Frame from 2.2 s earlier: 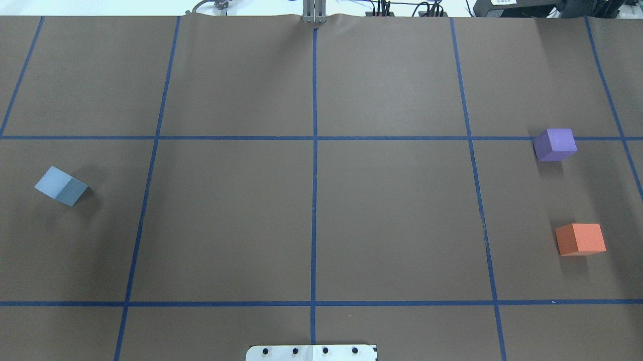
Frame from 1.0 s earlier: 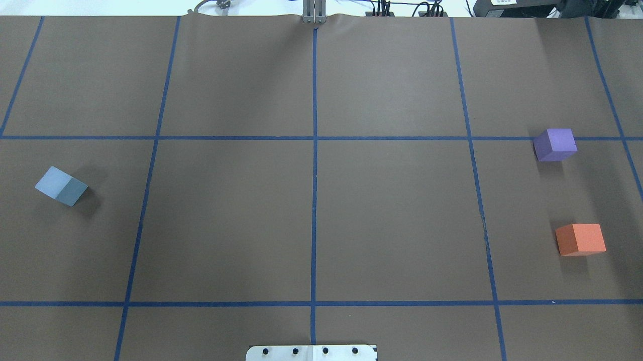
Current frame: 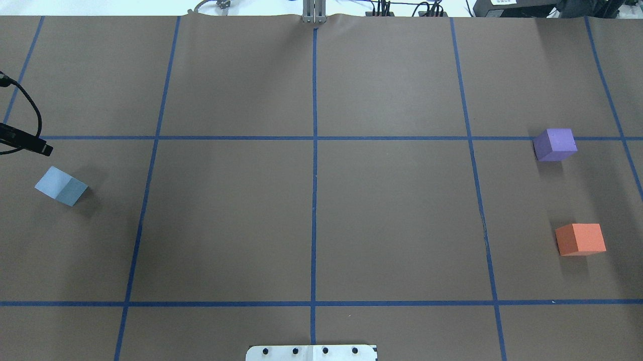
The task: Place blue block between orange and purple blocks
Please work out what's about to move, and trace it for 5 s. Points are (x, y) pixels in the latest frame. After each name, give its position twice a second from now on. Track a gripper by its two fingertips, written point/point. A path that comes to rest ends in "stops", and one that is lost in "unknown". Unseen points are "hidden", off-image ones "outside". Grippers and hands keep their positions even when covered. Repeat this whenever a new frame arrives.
light blue block: (61, 187) (61, 187) (61, 187) (62, 187) (62, 187) (73, 173) (131, 155) (240, 172) (280, 176) (318, 180) (318, 180)
robot's left gripper: (10, 142)/(45, 154) (27, 156)/(61, 168) (35, 169)/(68, 182) (36, 179)/(68, 191) (49, 193)/(72, 202) (44, 180)/(67, 187) (112, 160)/(141, 160) (263, 181)/(290, 178) (303, 180)/(328, 178) (302, 183)/(331, 183) (296, 165)/(334, 164)

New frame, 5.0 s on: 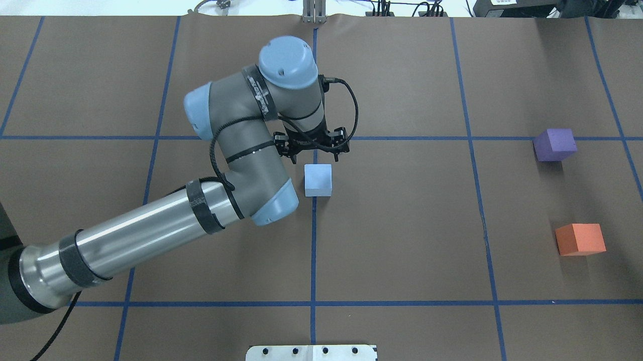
light blue block: (318, 180) (318, 180) (318, 180) (318, 180) (318, 180) (318, 180) (318, 180) (318, 180) (318, 180) (342, 171) (368, 160)
robot's left gripper: (295, 162)/(334, 160) (241, 135)/(283, 131) (125, 133)/(168, 137) (34, 126)/(78, 136) (15, 124)/(58, 135) stops
robot's right gripper: outside (597, 86)/outside (419, 117)/(471, 118) (334, 150)/(378, 147) (299, 165)/(339, 163) (295, 170)/(334, 168) (297, 175)/(335, 173) (300, 178)/(337, 176) (300, 177)/(336, 175) (305, 178)/(329, 177) (324, 163)/(351, 162)

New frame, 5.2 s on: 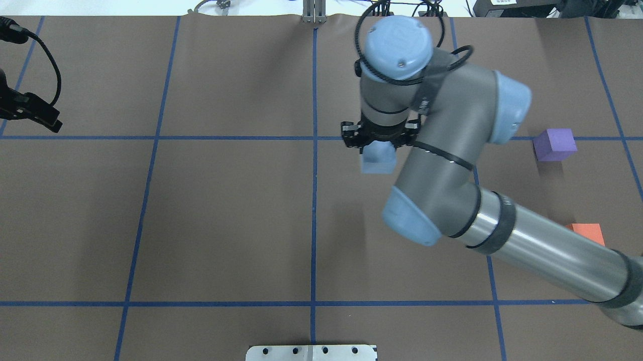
light blue block: (378, 156) (491, 134) (576, 142) (589, 166) (578, 183) (567, 192) stops
robot's left gripper: (9, 117)/(54, 130) outside outside outside outside outside outside outside outside outside outside
robot's right gripper: (359, 152)/(387, 151) (472, 126)/(501, 121) (560, 136)/(586, 130) (576, 159)/(602, 156) (557, 181)/(583, 179) (551, 189)/(576, 186) (548, 190)/(572, 188) (544, 189)/(576, 185) (551, 176)/(590, 172) outside outside

